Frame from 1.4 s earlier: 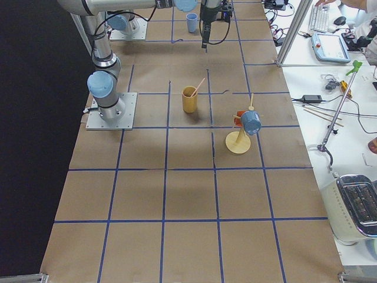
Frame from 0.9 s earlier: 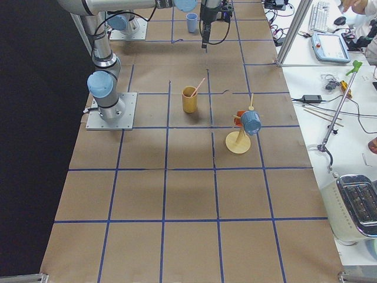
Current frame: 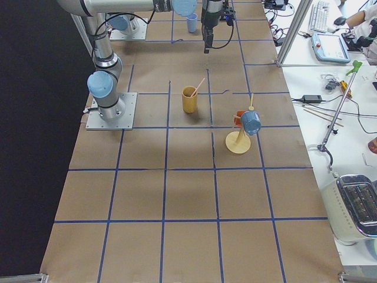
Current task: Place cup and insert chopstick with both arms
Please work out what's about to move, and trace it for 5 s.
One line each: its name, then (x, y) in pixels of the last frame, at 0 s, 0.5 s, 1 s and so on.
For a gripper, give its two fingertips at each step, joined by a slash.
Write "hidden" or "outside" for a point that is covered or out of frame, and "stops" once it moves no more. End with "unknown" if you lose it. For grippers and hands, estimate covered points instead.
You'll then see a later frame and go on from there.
light blue cup: (191, 23) (191, 23) hidden hidden hidden (205, 32) (205, 40) (206, 49) (207, 57) stops
pink chopstick: (195, 91) (195, 91) (195, 91) (194, 92) (193, 93) (193, 92) (197, 80) (201, 68) (205, 56) (211, 48) (219, 36)
right gripper: (206, 54)/(207, 51) (208, 68)/(209, 65) (207, 77)/(207, 74) (204, 84)/(204, 81) (202, 84)/(202, 82) (201, 82)/(202, 80) (207, 69)/(208, 67) (213, 56)/(214, 54) (219, 44)/(220, 42) (224, 36)/(225, 35) (231, 26)/(231, 24)
left gripper: outside outside outside (192, 18)/(192, 16) (200, 23)/(200, 21) (207, 29)/(208, 26) (208, 33)/(208, 31) (209, 38)/(209, 36) (210, 43)/(210, 40) outside outside

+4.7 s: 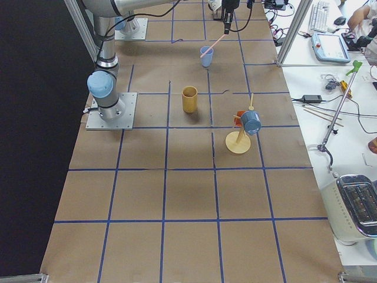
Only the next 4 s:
pink chopstick: (213, 45) (222, 32) (219, 37) (216, 43) (214, 49) stops
right gripper: (226, 34)/(227, 32) (233, 22)/(234, 20) (230, 27)/(231, 26) (227, 33)/(228, 31) (224, 39)/(225, 37) (225, 40)/(225, 37) (220, 44)/(220, 41) (214, 48)/(214, 46) (209, 53)/(209, 50)

